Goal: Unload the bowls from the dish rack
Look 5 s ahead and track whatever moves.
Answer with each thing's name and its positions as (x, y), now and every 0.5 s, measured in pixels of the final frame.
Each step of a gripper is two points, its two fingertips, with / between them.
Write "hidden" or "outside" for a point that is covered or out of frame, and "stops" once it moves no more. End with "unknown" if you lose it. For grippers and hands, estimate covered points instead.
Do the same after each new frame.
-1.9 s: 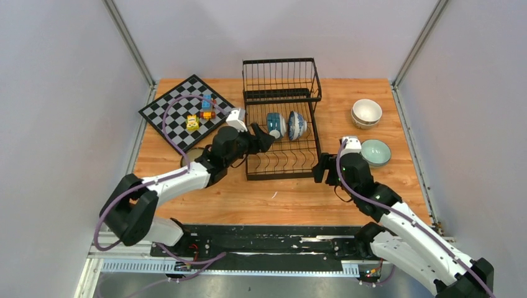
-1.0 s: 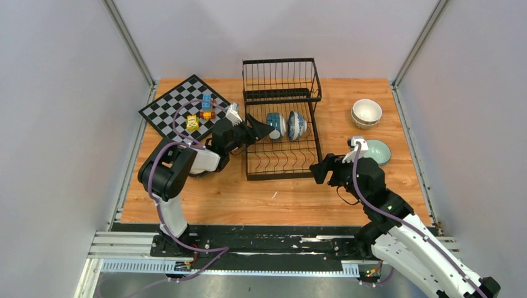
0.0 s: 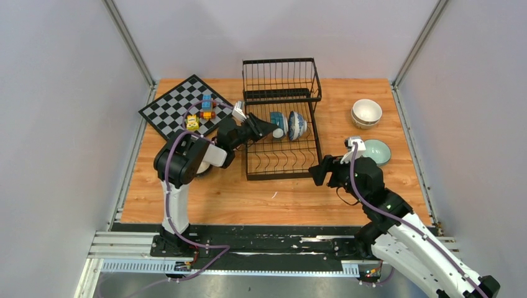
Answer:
teal bowl with white inside: (278, 124) (280, 123) (280, 124) (279, 127) (276, 135) (274, 142) (256, 147) (257, 171) (267, 195) (270, 204) (272, 206)
robot's left gripper: (276, 128)/(278, 126) (278, 124)/(278, 124) (280, 122)/(280, 122) (280, 123)/(280, 122) (276, 128)/(277, 128) (273, 138)/(273, 138) (263, 155)/(263, 155) (261, 189)/(261, 190) (266, 216)/(266, 217) (266, 225)/(266, 225) (266, 226)/(266, 227)
robot's right gripper: (310, 168)/(327, 166) (311, 168)/(328, 165) (312, 167)/(329, 164) (313, 168)/(330, 165) (316, 170)/(334, 167) (319, 167)/(337, 163) (319, 161)/(338, 154) (308, 169)/(324, 160) (290, 181)/(302, 169) (280, 193)/(289, 181) (279, 198)/(285, 189)

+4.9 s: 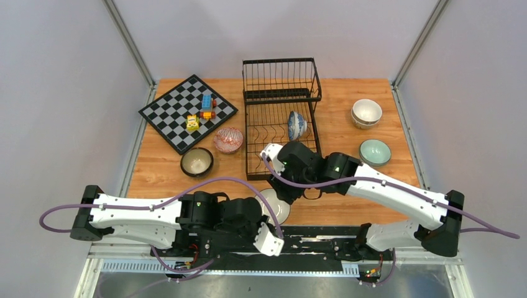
teal bowl with white inside: (271, 207) (276, 204) (281, 202) (301, 199) (299, 201) (295, 202) (293, 201) (290, 201) stops
robot's left gripper: (266, 226)/(266, 226) (272, 227)/(272, 227) (274, 207)/(271, 235) (252, 188)/(269, 210) (229, 183)/(254, 187) (221, 186)/(246, 186) (223, 189)/(247, 189) (226, 190)/(251, 192) (226, 191)/(250, 192) (227, 192)/(251, 195) (231, 191)/(256, 196)
robot's right gripper: (278, 198)/(285, 188) (283, 196)/(283, 196) (291, 191)/(291, 191) (318, 191)/(318, 191) (314, 201)/(314, 201) (310, 203)/(310, 203) (307, 204)/(307, 204) (305, 203)/(305, 203) (302, 203)/(304, 203) (298, 202)/(304, 202) (292, 200)/(306, 199)

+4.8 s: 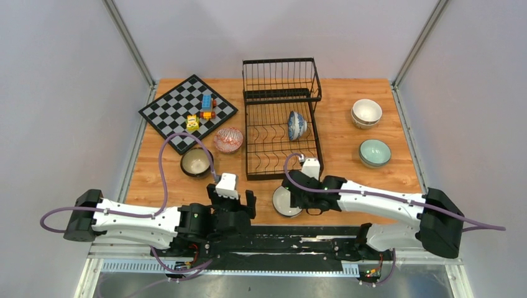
robot's left gripper: (230, 192)/(255, 196) (233, 191)/(258, 196) (237, 176)/(262, 178) (268, 146)/(290, 155) (283, 138)/(300, 146) (284, 133)/(299, 137) (287, 131)/(300, 134) (288, 129)/(299, 131) (282, 128)/(292, 128) (286, 131)/(298, 131) (292, 127)/(303, 128)
robot's right gripper: (293, 200)/(305, 200) (296, 202)/(309, 201) (293, 197)/(305, 195) (316, 180)/(327, 178) (319, 185)/(330, 183) stops

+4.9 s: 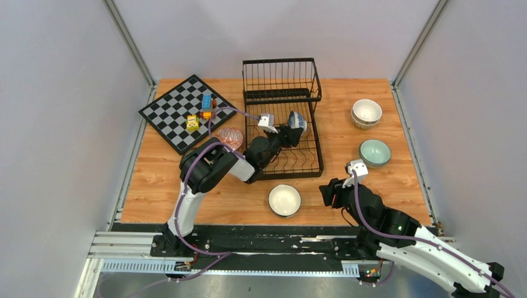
blue and white floral bowl: (297, 125) (297, 125) (297, 125) (297, 125) (297, 125) (297, 125) (302, 123) (302, 122) (300, 127) (294, 138) (282, 152)
robot's left gripper: (291, 127)/(303, 128) (295, 129)/(304, 130) (298, 130)/(302, 131) (301, 128)/(301, 128) (299, 127)/(299, 127) (298, 128)/(298, 128) (301, 127)/(301, 127) (302, 123)/(302, 123) (297, 132)/(297, 132) (289, 141)/(289, 141) (281, 160)/(281, 160)
robot's right gripper: (320, 185)/(331, 183) (320, 185)/(331, 183) (320, 185)/(331, 183) (320, 185)/(331, 183) (320, 185)/(331, 183) (320, 185)/(331, 183) (320, 185)/(331, 183) (321, 185)/(332, 183) (322, 183)/(334, 181) (329, 177)/(341, 174) (328, 165)/(341, 161)

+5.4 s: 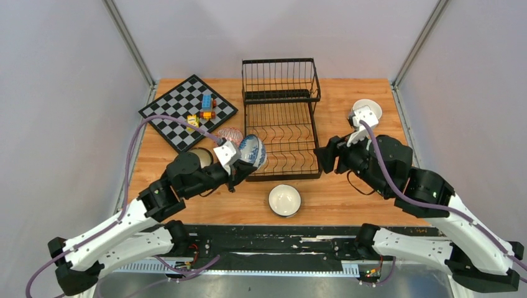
blue and white floral bowl: (252, 152) (242, 163) (251, 180) (256, 188) (259, 193) (265, 192) (274, 187) (281, 179) (288, 172) stops
robot's left gripper: (257, 168)/(257, 168) (248, 183)/(248, 184) (251, 203)/(251, 203) (251, 205)/(251, 205) (252, 211)/(252, 211) (257, 208)/(254, 213) (248, 179)/(253, 208) (241, 168)/(264, 182) (250, 171)/(274, 164) (255, 175)/(278, 170) (268, 172)/(278, 170)
robot's right gripper: (314, 149)/(329, 142) (287, 154)/(302, 144) (272, 169)/(285, 158) (268, 177)/(279, 167) (269, 184)/(275, 177) (272, 181)/(272, 181) (286, 174)/(286, 174) (309, 169)/(309, 169) (308, 165)/(308, 165) (305, 167)/(305, 167) (304, 168)/(304, 168)

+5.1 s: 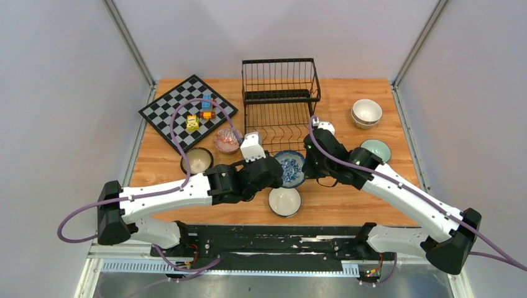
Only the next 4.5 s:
blue and white floral bowl: (290, 169) (289, 170) (281, 168) (242, 152) (224, 142) (226, 138) stops
robot's left gripper: (271, 171)/(276, 170) (272, 170)/(273, 170) (273, 172)/(273, 172) (235, 156)/(235, 156) (203, 149)/(203, 149) (211, 141)/(211, 141) (216, 137)/(216, 137) (216, 138)/(216, 138) stops
robot's right gripper: (304, 168)/(304, 168) (304, 169)/(304, 169) (294, 171)/(306, 170) (298, 166)/(321, 158) (305, 178)/(327, 168) (311, 186)/(332, 175) stops

